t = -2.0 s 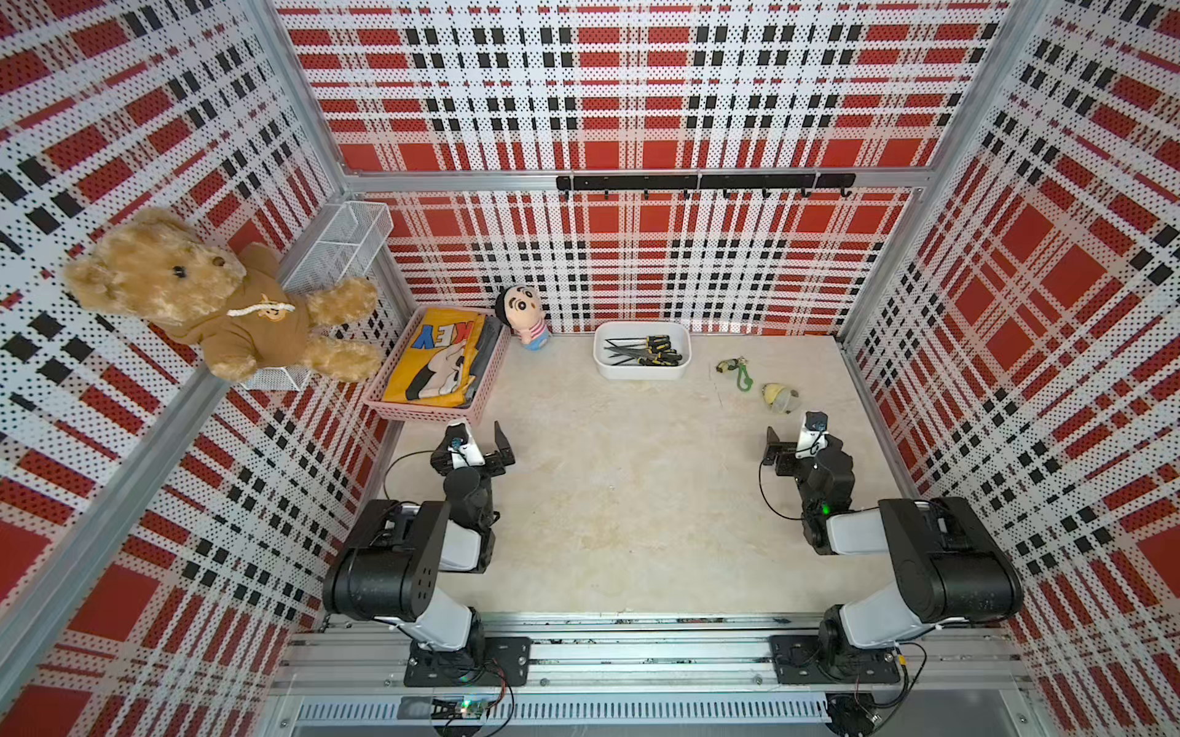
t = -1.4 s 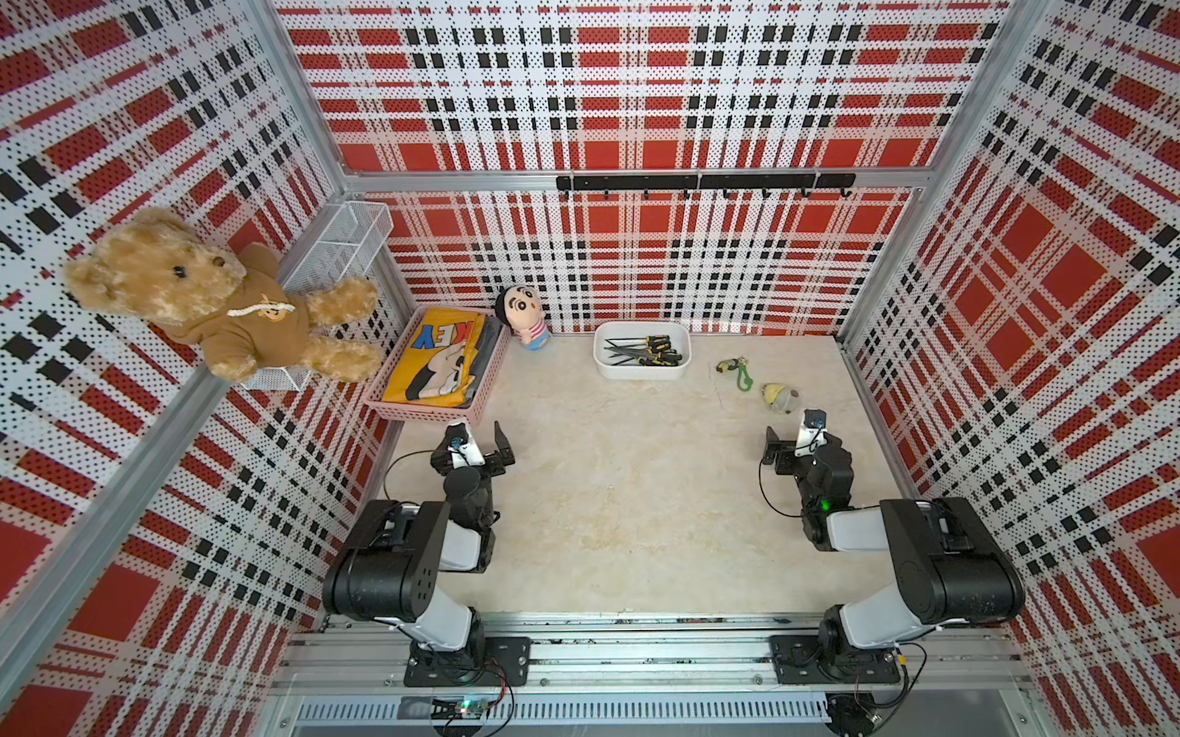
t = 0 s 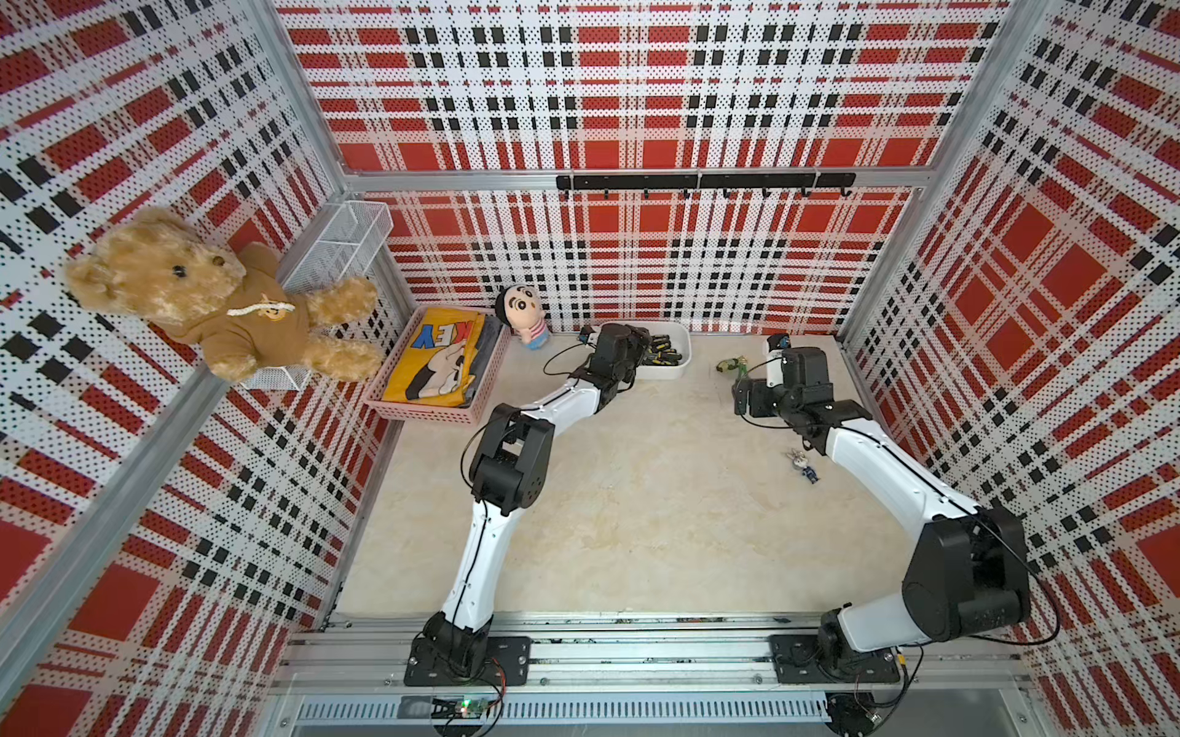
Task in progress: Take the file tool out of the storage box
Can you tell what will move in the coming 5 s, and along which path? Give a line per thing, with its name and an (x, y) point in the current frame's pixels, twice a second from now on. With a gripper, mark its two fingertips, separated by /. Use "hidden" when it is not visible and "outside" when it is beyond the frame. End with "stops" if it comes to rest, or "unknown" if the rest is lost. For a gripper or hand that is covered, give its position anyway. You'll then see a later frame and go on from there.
white storage box: (642, 350) (642, 350) (642, 350) (642, 350) (642, 350) (642, 350) (645, 351) (639, 360) (620, 379) (610, 411) (617, 436)
file with black and yellow handle: (643, 352) (643, 352) (643, 352) (643, 352) (643, 352) (644, 353) (646, 358) (641, 369) (620, 390) (607, 420) (611, 446)
file with black and yellow handle: (642, 354) (642, 354) (642, 354) (642, 354) (642, 354) (643, 355) (646, 361) (639, 373) (618, 393) (604, 423) (607, 446)
file with black and yellow handle: (640, 348) (640, 348) (640, 348) (640, 348) (640, 348) (641, 348) (645, 351) (641, 364) (624, 386) (613, 418) (618, 446)
robot's left gripper: (633, 356)/(645, 330) (633, 364)/(641, 336) (632, 367)/(640, 335) (633, 376)/(638, 346) (633, 379)/(636, 359) (634, 373)/(635, 366) (631, 374)/(631, 370) (613, 382)/(614, 378) (585, 391)/(587, 388) (569, 407)/(573, 405) (592, 418)/(595, 419)
robot's right gripper: (734, 389)/(779, 388) (727, 390)/(770, 389) (722, 397)/(763, 397) (719, 404)/(759, 404) (718, 410)/(758, 411) (718, 409)/(756, 411) (717, 407)/(756, 408) (716, 410)/(754, 411) (708, 407)/(746, 407) (701, 404)/(737, 403) (698, 405)/(735, 404)

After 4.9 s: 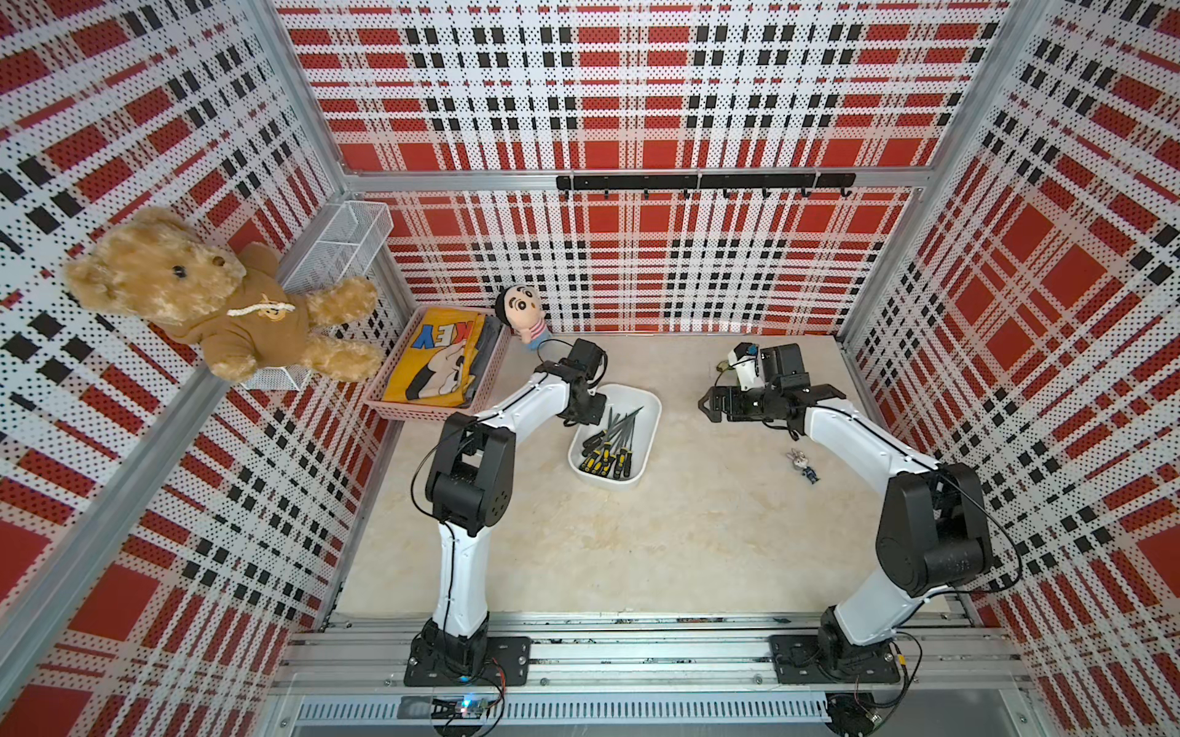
robot's left gripper: (587, 416)/(591, 417) (584, 406)/(608, 414) (535, 380)/(559, 371) (540, 419)/(563, 410) (544, 417)/(567, 408) (538, 418)/(562, 408) (520, 428)/(542, 411) (572, 478)/(586, 453) (588, 479)/(593, 448) (609, 465)/(611, 445) (614, 464)/(615, 453)
robot's right gripper: (699, 405)/(735, 404) (694, 406)/(729, 402) (644, 402)/(671, 389) (641, 395)/(664, 384) (635, 407)/(650, 399) (642, 409)/(646, 408) (652, 437)/(676, 444) (659, 387)/(690, 393) (661, 399)/(693, 402) (662, 411)/(694, 413) (665, 411)/(696, 413)

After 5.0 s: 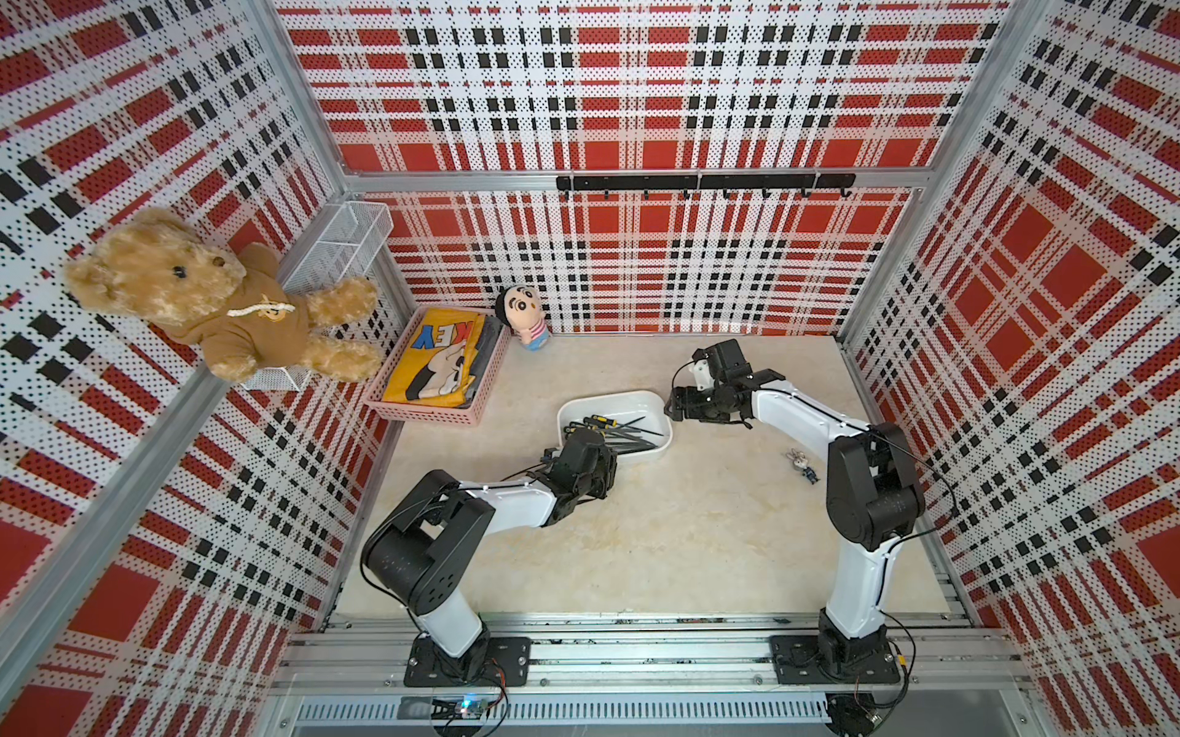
white storage box: (614, 426) (614, 427) (619, 420) (593, 427) (555, 433) (533, 413) stops
file with black and yellow handle: (614, 435) (614, 437) (612, 431) (585, 438) (546, 442) (527, 420) stops
file with black and yellow handle: (619, 431) (619, 433) (616, 427) (588, 436) (549, 442) (531, 420) (538, 418) stops
file with black and yellow handle: (612, 442) (608, 442) (607, 436) (578, 440) (538, 444) (520, 420) stops
robot's left gripper: (614, 464)/(615, 453) (600, 463)/(600, 459) (589, 446)/(591, 443) (557, 442)/(560, 440) (514, 434)/(518, 433) (499, 409)/(503, 409) (499, 398)/(510, 399) (508, 375)/(526, 371) (523, 401)/(539, 394) (519, 407)/(533, 400) (525, 406)/(530, 404)
robot's right gripper: (665, 411)/(696, 413) (665, 410)/(697, 412) (663, 410)/(696, 411) (662, 413)/(694, 414) (647, 420)/(677, 420) (632, 421)/(662, 422) (626, 422)/(656, 425) (626, 425)/(655, 427) (627, 430)/(657, 432) stops

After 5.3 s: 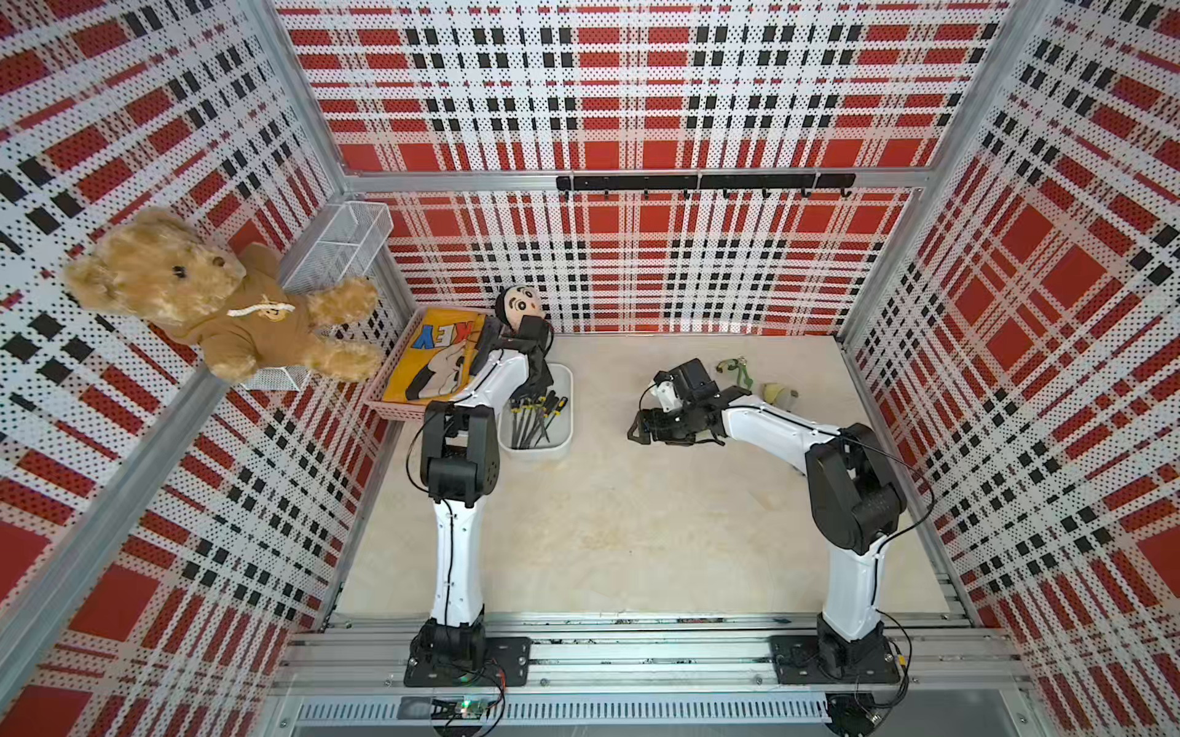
file with black and yellow handle: (533, 415) (572, 391) (603, 413) (607, 425) stops
robot's left gripper: (526, 390)/(532, 387) (563, 363)/(570, 363) (614, 392)/(621, 392) (601, 403)/(608, 402) (600, 406)/(607, 406) (598, 406)/(611, 405) (563, 355)/(577, 351) (533, 382)/(547, 377) (539, 390)/(552, 385) (542, 391)/(549, 389) (543, 378)/(551, 376)
robot's right gripper: (628, 436)/(657, 438) (627, 434)/(656, 436) (649, 438)/(679, 441) (652, 444)/(682, 447) (651, 444)/(682, 447) (651, 444)/(682, 447) (649, 446)/(680, 449) (646, 450)/(677, 452) stops

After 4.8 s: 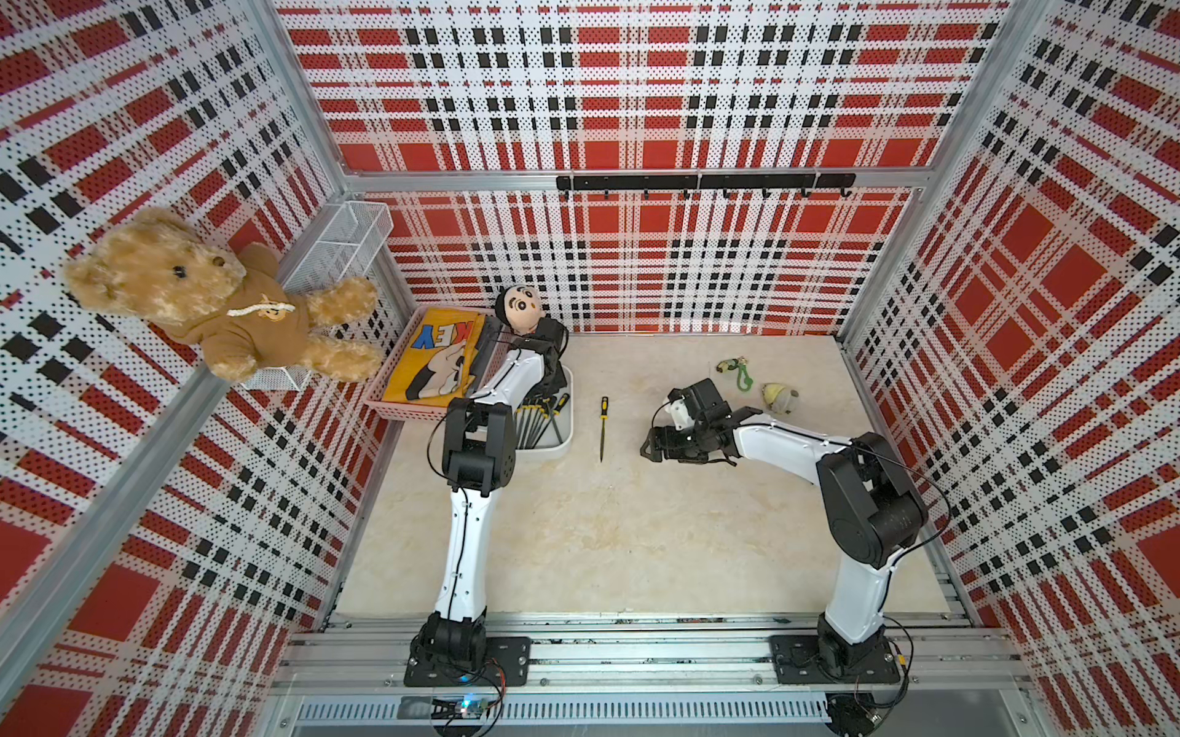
file with black and yellow handle: (549, 415) (577, 391) (600, 410) (618, 429) stops
robot's left gripper: (540, 391)/(548, 389) (570, 361)/(578, 359) (631, 390)/(640, 390) (615, 406)/(623, 405) (613, 407)/(621, 406) (611, 406)/(622, 405) (614, 387)/(626, 386) (558, 373)/(571, 370) (521, 390)/(533, 387) (515, 401)/(528, 398) (511, 402)/(524, 399)

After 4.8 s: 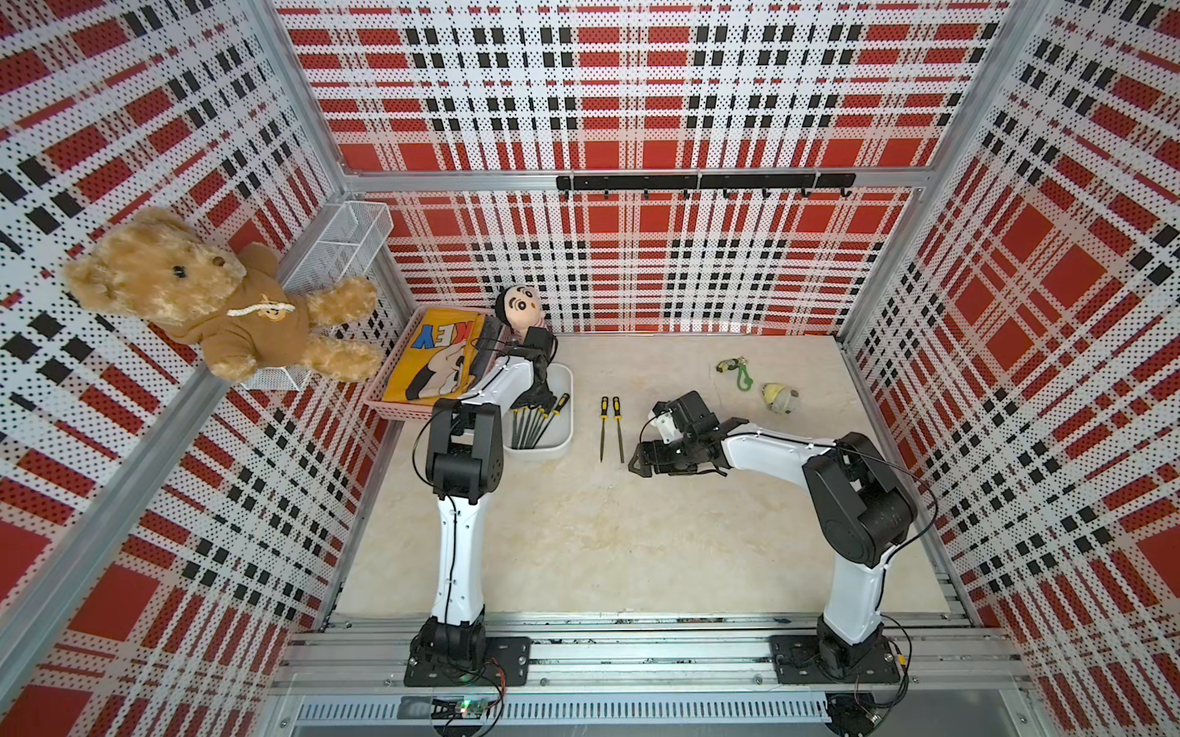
file with black and yellow handle: (525, 416) (524, 416) (523, 416) (521, 416) (520, 416) (522, 416) (537, 407) (577, 393) (625, 402) (641, 421) (636, 421)
robot's left gripper: (513, 401)/(525, 398) (508, 405)/(523, 401) (512, 404)/(521, 402) (511, 404)/(525, 399) (511, 405)/(522, 401) (517, 408)/(520, 406) (518, 400)/(523, 399) (549, 369)/(555, 368) (641, 390)/(646, 389) (634, 402)/(639, 401) (628, 405)/(633, 404)
robot's right gripper: (629, 469)/(660, 468) (628, 469)/(659, 468) (628, 470)/(658, 469) (627, 471)/(658, 469) (626, 469)/(657, 468) (626, 469)/(657, 468) (625, 470)/(656, 468) (649, 435)/(682, 436) (667, 439)/(700, 442) (669, 451)/(702, 453) (667, 449)/(700, 452)

